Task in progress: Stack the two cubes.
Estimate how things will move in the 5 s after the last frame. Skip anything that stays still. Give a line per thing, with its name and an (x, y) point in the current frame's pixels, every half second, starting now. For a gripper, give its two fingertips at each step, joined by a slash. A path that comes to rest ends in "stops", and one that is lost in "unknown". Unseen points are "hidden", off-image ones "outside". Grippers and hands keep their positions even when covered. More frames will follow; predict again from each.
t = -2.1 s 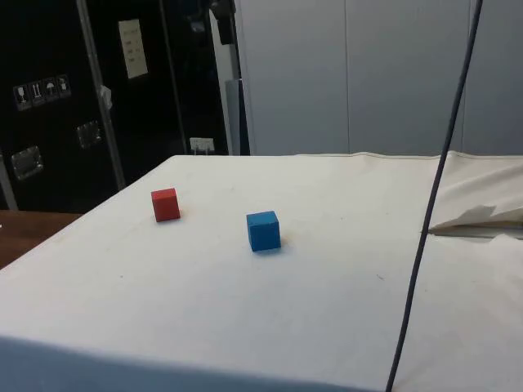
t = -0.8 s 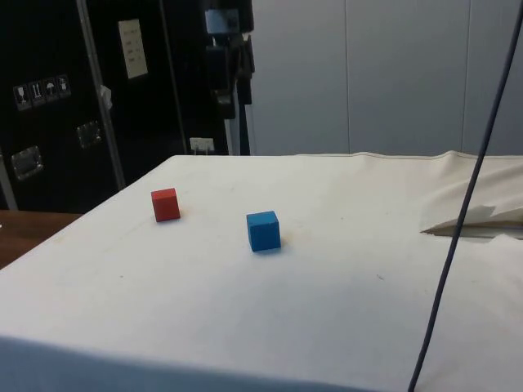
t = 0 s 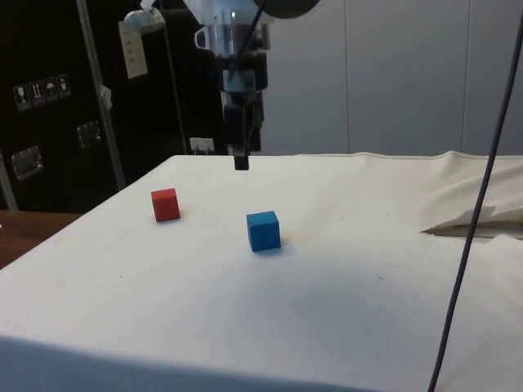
blue cube: (263, 231) (263, 231) (263, 231) (263, 231) (264, 230) (257, 216) (243, 199) (226, 182) (209, 168) (193, 159) (178, 154)
black robot gripper: (242, 169)/(255, 150) (252, 192)/(262, 172) (256, 214)/(261, 193) (262, 234)/(263, 213) (267, 243)/(265, 223) (262, 231)/(260, 212) (247, 214)/(245, 196) (229, 196)/(229, 179) (212, 181)/(212, 165) (194, 171)/(196, 157) (178, 165)/(182, 152)

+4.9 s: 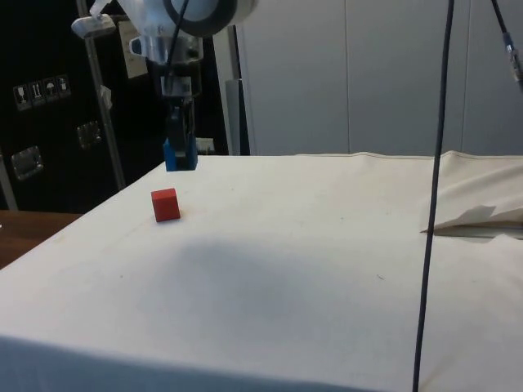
blue cube: (181, 154) (166, 153) (154, 153) (150, 154) (148, 157) (152, 162) (155, 168) (156, 174) (157, 179) stops
black robot gripper: (181, 166)/(185, 153) (166, 164)/(172, 151) (154, 164)/(162, 151) (148, 166)/(157, 153) (147, 169)/(156, 156) (150, 173)/(160, 161) (154, 179)/(163, 167) (155, 185)/(165, 172) (157, 191)/(166, 177) stops

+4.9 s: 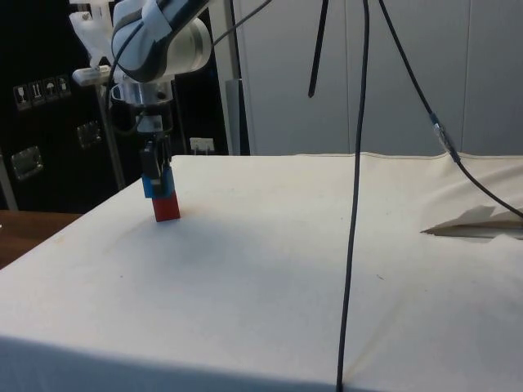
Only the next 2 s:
black robot gripper: (158, 194)/(167, 180) (158, 194)/(167, 180) (155, 190)/(167, 173) (153, 177)/(167, 160) (153, 162)/(165, 146)

